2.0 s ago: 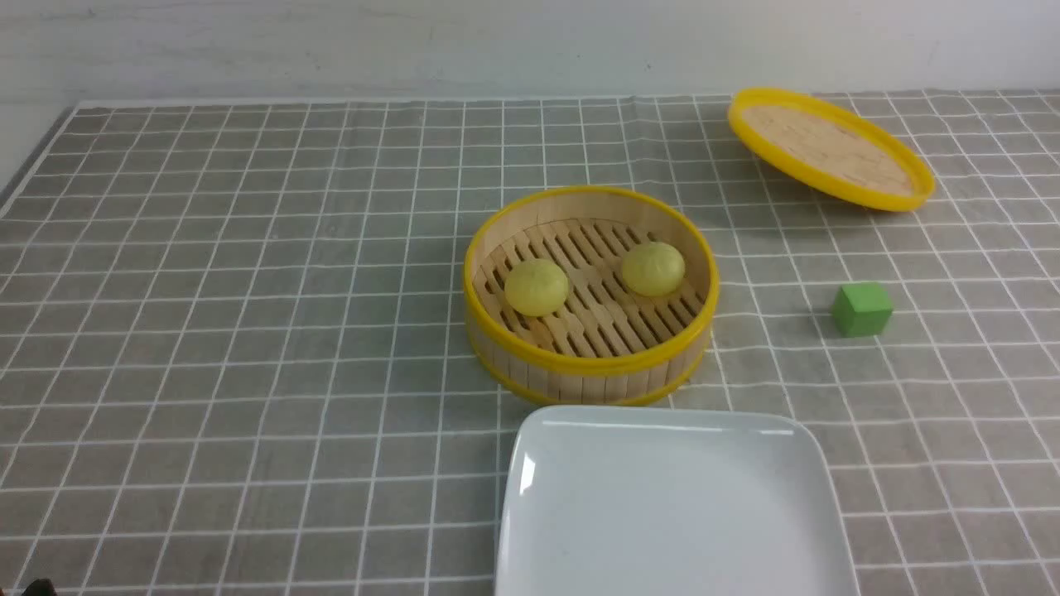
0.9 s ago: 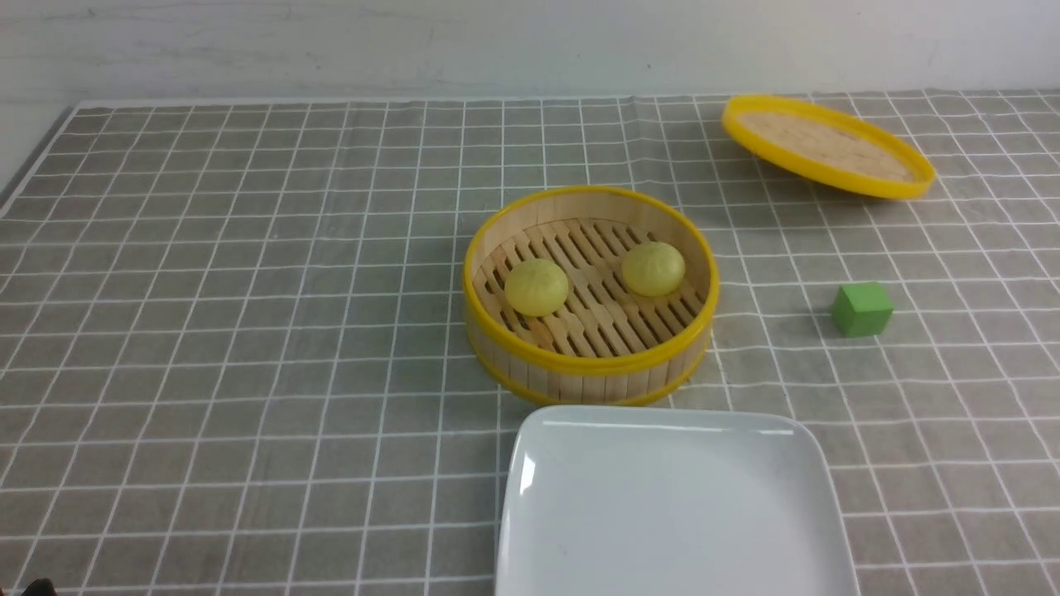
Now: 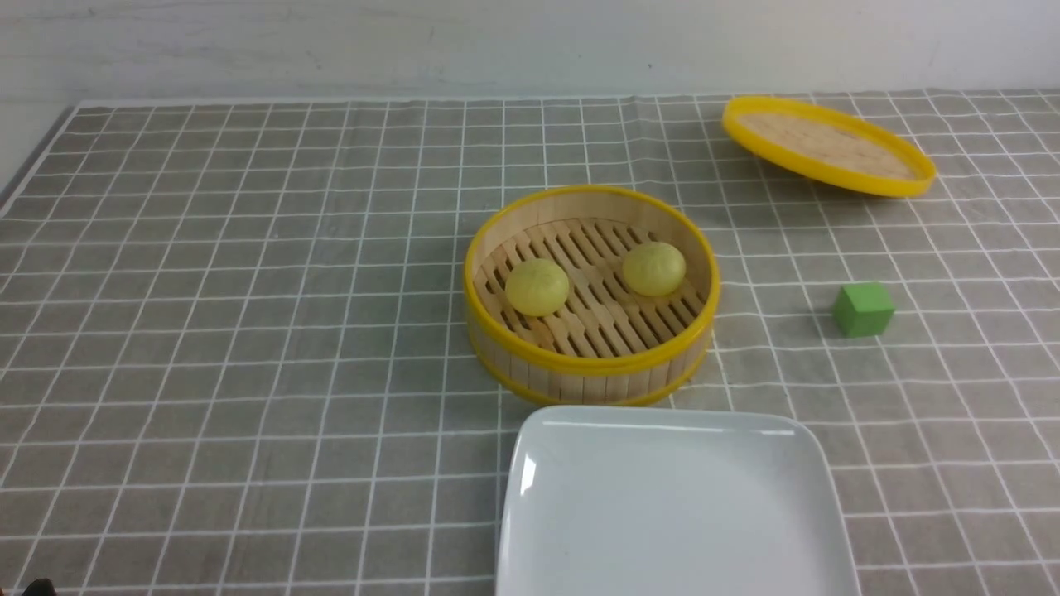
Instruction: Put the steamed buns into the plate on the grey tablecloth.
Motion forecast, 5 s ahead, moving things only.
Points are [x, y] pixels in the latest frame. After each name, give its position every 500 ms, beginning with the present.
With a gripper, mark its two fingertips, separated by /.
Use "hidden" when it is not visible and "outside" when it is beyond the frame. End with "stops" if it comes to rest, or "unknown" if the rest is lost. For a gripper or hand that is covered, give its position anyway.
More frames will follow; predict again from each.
yellow steamed bun: [653, 268] [653, 268] [653, 268] [653, 268] [653, 268] [687, 247] [803, 348] [758, 511] [747, 575] stops
robot's left gripper: outside outside outside outside outside outside [36, 537]/[41, 512] outside [279, 391]/[302, 378] [473, 313]/[518, 300] [522, 279]/[568, 284]
robot's right gripper: outside outside [799, 322]/[807, 321] [663, 266]/[700, 250] [636, 264]/[671, 247] [679, 231]/[682, 230] [789, 312]/[793, 311] [745, 578]/[761, 568] [768, 501]/[817, 475] outside outside

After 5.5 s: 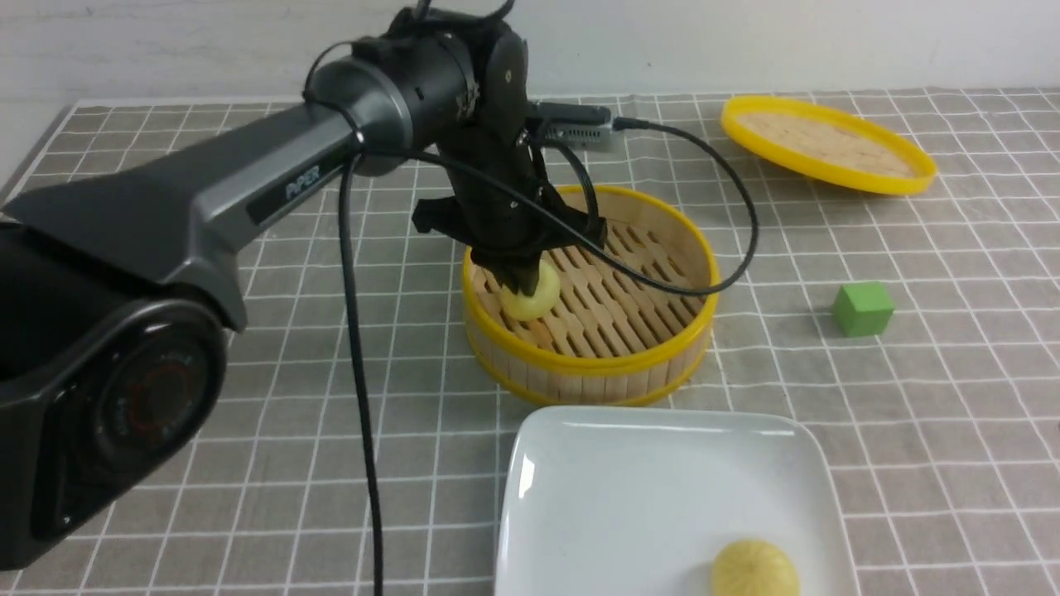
yellow steamed bun: [530, 290] [595, 320] [608, 561] [643, 583] [634, 573] stops
robot's left gripper: [530, 287]/[532, 287] [584, 313]/[586, 314] [601, 557]/[606, 559] [608, 507]/[668, 529] [635, 442]/[653, 448] [635, 436]/[635, 436] [627, 415]/[627, 415] [527, 259]/[529, 260] [191, 327]/[194, 328] [217, 478]/[220, 478] [209, 482]/[215, 483]

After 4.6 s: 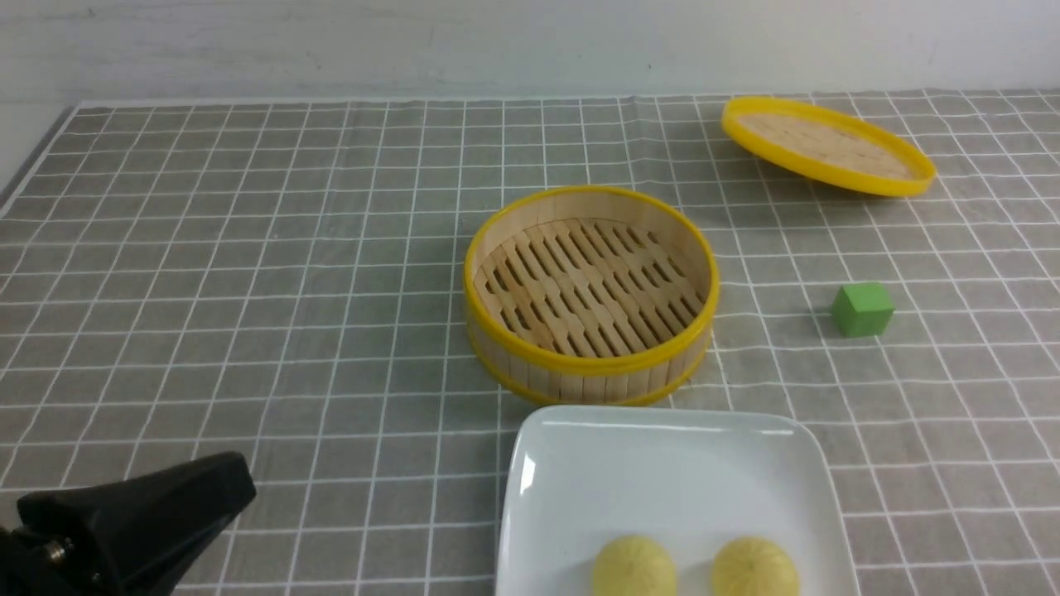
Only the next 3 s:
robot's left gripper: [233, 474]/[236, 475] [215, 498]/[220, 499] [97, 589]/[106, 588] outside outside outside outside

